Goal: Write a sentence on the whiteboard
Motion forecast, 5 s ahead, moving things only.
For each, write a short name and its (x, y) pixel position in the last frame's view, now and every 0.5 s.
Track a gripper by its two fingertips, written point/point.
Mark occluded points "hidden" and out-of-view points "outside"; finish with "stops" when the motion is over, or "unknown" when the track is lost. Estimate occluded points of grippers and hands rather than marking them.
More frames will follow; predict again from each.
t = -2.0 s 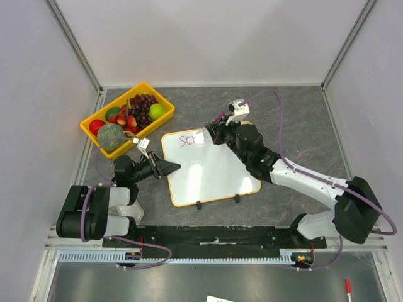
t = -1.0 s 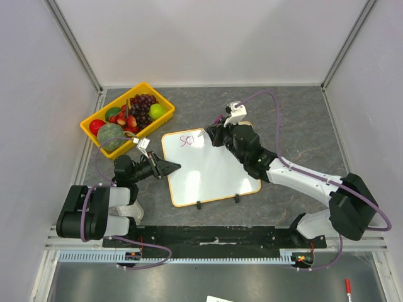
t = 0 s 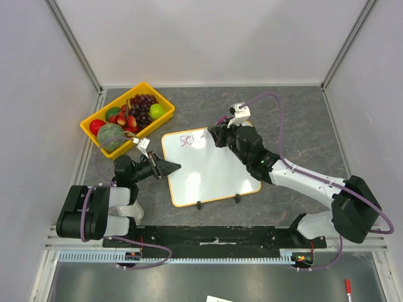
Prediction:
magenta whiteboard marker: (213, 127) (212, 125) (213, 125) (216, 124) (218, 126) (218, 129) (218, 125) (219, 125) (221, 126) (223, 129) (226, 125)
robot's right gripper: (212, 127)/(212, 127) (210, 125)/(210, 125) (214, 124)/(214, 124) (214, 124)/(214, 124) (216, 127)/(216, 127) (216, 130)/(216, 130) (217, 126)/(217, 126) (216, 124)/(216, 124) (219, 126)/(219, 126) (220, 130)/(220, 130) (224, 124)/(224, 124)

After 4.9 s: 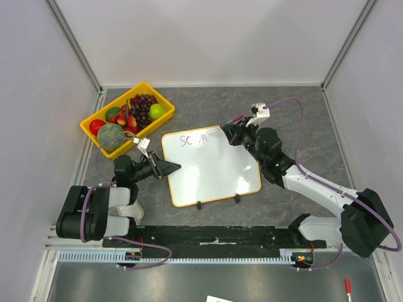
magenta whiteboard marker: (226, 125) (225, 124) (223, 125) (224, 127) (224, 126) (226, 124) (226, 126) (226, 130) (226, 134) (223, 135) (234, 125)
robot's right gripper: (224, 124)/(224, 124) (223, 124)/(223, 124) (220, 124)/(220, 124) (221, 128)/(221, 128) (222, 127)/(222, 127) (223, 124)/(223, 124) (224, 125)/(224, 125) (224, 131)/(224, 131) (224, 135)/(224, 135) (220, 135)/(220, 135) (230, 124)/(230, 124)

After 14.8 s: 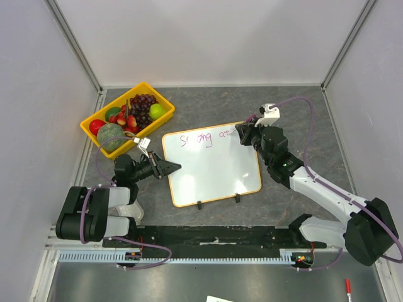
magenta whiteboard marker: (242, 125) (243, 126) (248, 125) (252, 125) (252, 127) (252, 129) (252, 131) (251, 131) (238, 136) (213, 140) (199, 143)
robot's right gripper: (239, 125)/(239, 125) (241, 127)/(241, 127) (245, 127)/(245, 127) (249, 124)/(249, 124) (249, 127)/(249, 127) (249, 129)/(249, 129) (249, 131)/(249, 131) (249, 132)/(249, 132) (236, 136)/(236, 136) (208, 140)/(208, 140) (191, 145)/(191, 145)

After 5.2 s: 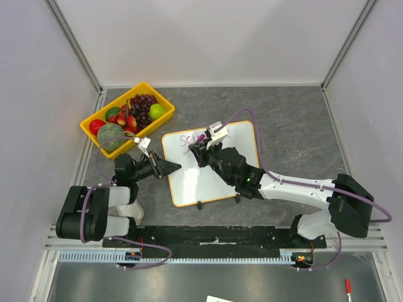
magenta whiteboard marker: (195, 145) (195, 144) (195, 144) (195, 148) (196, 152) (196, 152) (197, 150) (198, 148) (200, 149) (201, 151) (203, 148)
robot's right gripper: (192, 144)/(192, 144) (193, 143)/(193, 143) (193, 144)/(193, 144) (193, 147)/(193, 147) (194, 152)/(194, 152) (195, 152)/(195, 152) (195, 150)/(195, 150) (196, 147)/(196, 147) (198, 149)/(198, 149) (198, 152)/(198, 152) (201, 147)/(201, 147)

